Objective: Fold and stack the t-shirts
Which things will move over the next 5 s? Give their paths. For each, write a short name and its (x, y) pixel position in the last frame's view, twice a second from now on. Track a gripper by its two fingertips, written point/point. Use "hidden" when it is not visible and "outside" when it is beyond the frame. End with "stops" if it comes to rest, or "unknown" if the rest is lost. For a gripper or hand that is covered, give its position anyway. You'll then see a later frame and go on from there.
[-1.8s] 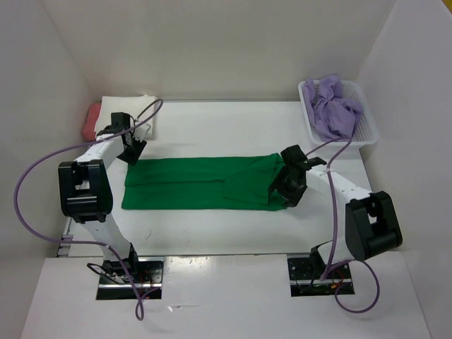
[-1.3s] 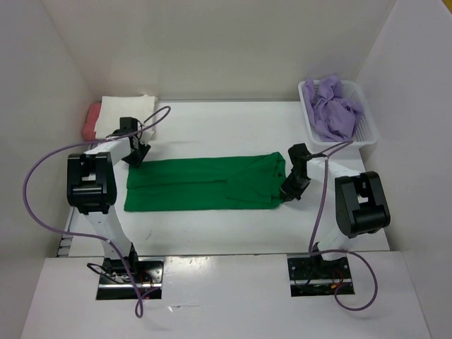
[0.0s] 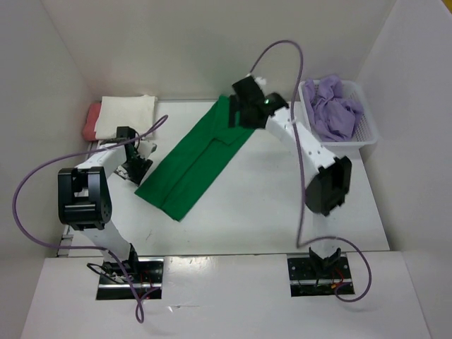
green t-shirt: (199, 157) (199, 157) (199, 157) (200, 159) (213, 171) (219, 175) (219, 175) (219, 175) (219, 175) (219, 175) (221, 164)
robot's left gripper: (127, 179)/(139, 185) (129, 182)/(141, 189) (131, 182)/(143, 188) (130, 181)/(143, 188) (147, 164)/(157, 175) (175, 203)/(170, 220) (182, 230)/(175, 236) (190, 233)/(177, 240) (195, 231)/(184, 236) (191, 233)/(191, 233) (195, 205)/(195, 205)
robot's right gripper: (235, 126)/(259, 127) (188, 207)/(196, 206) (175, 213)/(184, 215) (179, 219)/(179, 219) (223, 237)/(223, 237) (242, 231)/(253, 233) (241, 231)/(252, 235) (239, 233)/(250, 236) (238, 237)/(249, 239) (235, 243)/(237, 244) (237, 219)/(237, 219)

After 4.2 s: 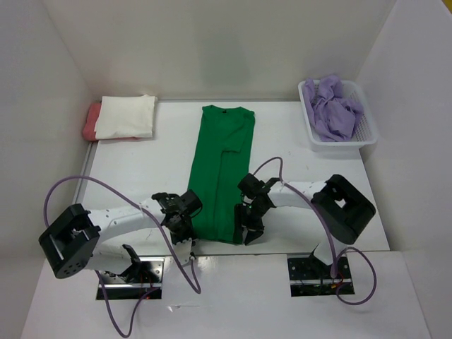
green t-shirt: (219, 175) (219, 175) (222, 157) (222, 152) (222, 148) (222, 148) (222, 148) (222, 148) (222, 148) (222, 148) (222, 167)
robot's left gripper: (190, 234)/(189, 234) (192, 230)/(192, 230) (197, 183)/(197, 183) (205, 153)/(205, 153) (205, 150)/(205, 151) (198, 133)/(199, 143) (196, 153)/(191, 171) (192, 180)/(186, 196) (192, 180)/(190, 186) (191, 184)/(191, 184) (189, 202)/(189, 202)
robot's right gripper: (234, 241)/(244, 243) (237, 242)/(237, 242) (239, 196)/(239, 196) (241, 164)/(241, 164) (240, 160)/(244, 162) (252, 146)/(255, 148) (240, 180)/(252, 185) (238, 180)/(249, 186) (237, 187)/(248, 193) (239, 192)/(239, 192) (243, 203)/(243, 203)

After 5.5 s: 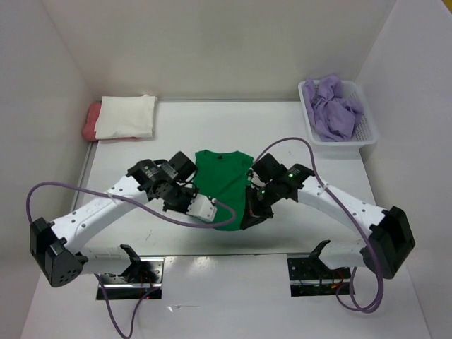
green t-shirt: (222, 189) (222, 189) (222, 187) (223, 182) (222, 174) stops
robot's left gripper: (185, 209)/(185, 209) (189, 179)/(189, 179) (195, 161)/(195, 161) (196, 154)/(196, 154) (196, 145)/(198, 149) (196, 139)/(202, 147) (212, 137)/(217, 150) (244, 143)/(247, 157) (246, 153)/(247, 158) (247, 153)/(248, 167) (248, 163)/(248, 163)
robot's right gripper: (241, 227)/(241, 227) (248, 191)/(248, 191) (251, 176)/(251, 176) (251, 165)/(251, 165) (253, 143)/(257, 146) (239, 150)/(239, 150) (254, 165)/(259, 167) (252, 174)/(258, 177) (250, 180)/(255, 183) (248, 181)/(252, 184) (247, 185)/(247, 185)

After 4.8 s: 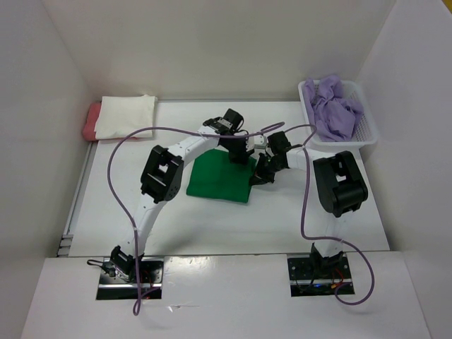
green t-shirt: (222, 175) (225, 172) (226, 172) (227, 172) (227, 172) (227, 172) (227, 172) (226, 172) (230, 171) (230, 170) (241, 178)
robot's left gripper: (247, 163)/(247, 165) (252, 155)/(252, 155) (253, 154)/(254, 160) (250, 140)/(255, 154) (200, 128)/(211, 141) (202, 141)/(213, 154) (200, 145)/(211, 158) (199, 145)/(210, 158) (199, 146)/(210, 159) (206, 157)/(216, 166) (221, 175)/(221, 175)
robot's right gripper: (248, 184)/(248, 184) (246, 190)/(246, 190) (246, 196)/(250, 198) (261, 178)/(266, 182) (252, 151)/(261, 157) (255, 155)/(259, 158) (251, 152)/(263, 158) (255, 162)/(257, 163) (254, 154)/(261, 158) (257, 161)/(267, 166) (267, 147)/(277, 154)

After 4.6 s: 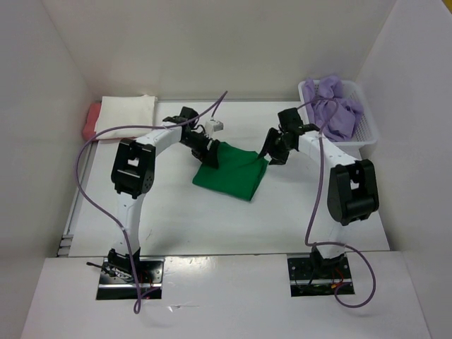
green t-shirt: (230, 170) (243, 180) (220, 167) (188, 132) (162, 114) (149, 109) (140, 106) (133, 107) (131, 111) (129, 113) (128, 114)
robot's left gripper: (211, 162)/(218, 168) (222, 177)/(222, 177) (201, 155)/(201, 155) (175, 114)/(175, 114) (147, 98)/(147, 98) (132, 95)/(132, 95) (122, 92)/(122, 92) (108, 99)/(108, 99) (92, 106)/(106, 110) (119, 93)/(133, 99) (208, 115)/(213, 126)
robot's right gripper: (259, 157)/(269, 163) (273, 145)/(283, 152) (285, 149)/(295, 157) (288, 149)/(298, 157) (290, 150)/(300, 159) (291, 151)/(301, 159) (290, 151)/(301, 159) (288, 151)/(298, 159) (283, 152)/(294, 160) (308, 110)/(323, 120) (322, 124)/(341, 133)

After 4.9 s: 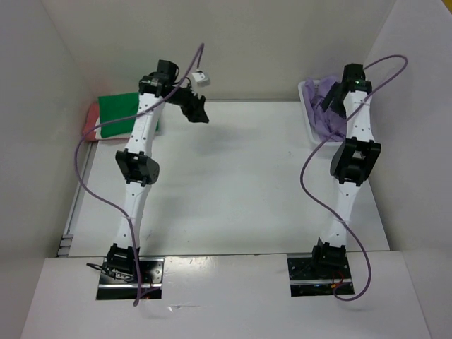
purple t-shirt: (333, 109) (335, 106) (320, 112) (268, 149) (246, 174) (243, 178) (239, 175) (232, 170) (227, 166) (226, 165) (222, 164)
robot's left gripper: (203, 110)/(208, 120) (200, 121)/(206, 131) (218, 120)/(224, 134) (176, 93)/(192, 111) (170, 146)/(184, 161) (202, 200)/(205, 221) (203, 213)/(203, 214) (152, 151)/(164, 164) (170, 182)/(177, 199) (177, 192)/(178, 194) (164, 165)/(164, 165)
robot's right gripper: (327, 111)/(345, 122) (339, 123)/(339, 123) (358, 38)/(358, 38) (264, 80)/(264, 80) (240, 138)/(257, 142) (254, 173)/(271, 178) (266, 188)/(282, 197) (269, 190)/(280, 197) (250, 187)/(263, 191) (226, 198)/(240, 201) (234, 191)/(234, 191)

